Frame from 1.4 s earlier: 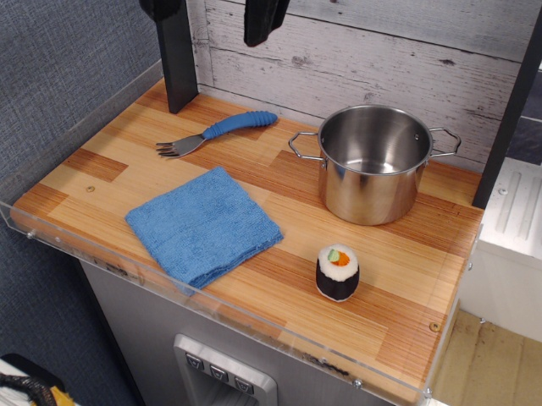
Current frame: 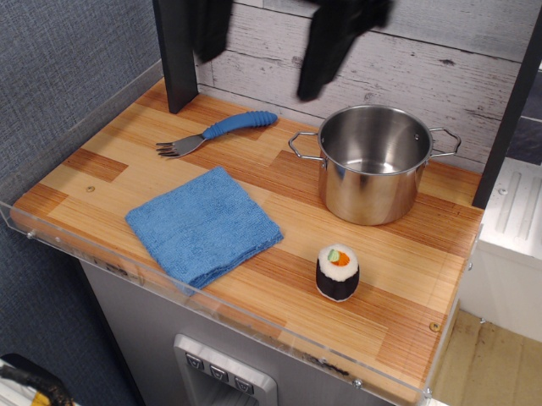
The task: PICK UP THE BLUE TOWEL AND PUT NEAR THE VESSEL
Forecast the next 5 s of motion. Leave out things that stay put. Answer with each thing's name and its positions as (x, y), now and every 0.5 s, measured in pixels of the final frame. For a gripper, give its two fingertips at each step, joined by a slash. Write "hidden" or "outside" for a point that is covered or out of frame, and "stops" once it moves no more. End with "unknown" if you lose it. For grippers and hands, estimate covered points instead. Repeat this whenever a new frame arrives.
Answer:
blue towel: (204, 228) (204, 228) (204, 228) (204, 228) (204, 228) (204, 228) (204, 228) (210, 224) (213, 220) (229, 192) (244, 160)
steel pot: (373, 164) (373, 164) (373, 164) (373, 164) (373, 164) (373, 164) (373, 164) (373, 164) (373, 164) (375, 162) (384, 156)
black robot gripper: (206, 59)/(307, 98) (175, 97)/(266, 128) (145, 135)/(224, 159) (131, 181)/(201, 203) (145, 200)/(209, 222) (163, 211)/(222, 234) (181, 222)/(235, 246) (195, 224)/(246, 246) (200, 220)/(250, 240) (216, 192)/(263, 210) (232, 160)/(278, 175)

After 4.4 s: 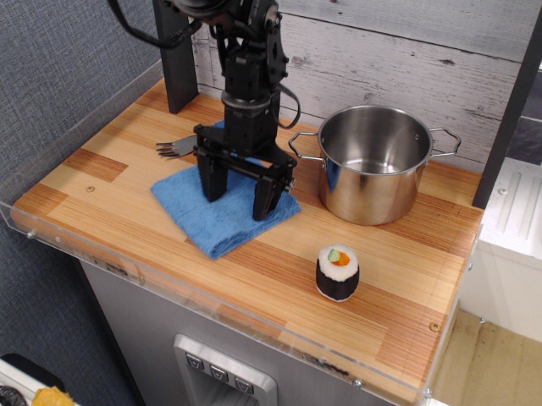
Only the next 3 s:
blue towel: (225, 200) (242, 163) (252, 146) (254, 149) (258, 151) stops
blue-handled fork: (218, 132) (218, 129) (218, 115) stops
steel pot: (373, 164) (383, 156) (387, 152) (388, 153) (392, 153) stops
black robot gripper: (213, 200)/(259, 219) (230, 164)/(276, 179) (241, 145)/(287, 159) (243, 150)/(288, 163) (252, 125)/(300, 138) (255, 71)/(307, 83) (251, 15)/(306, 28)

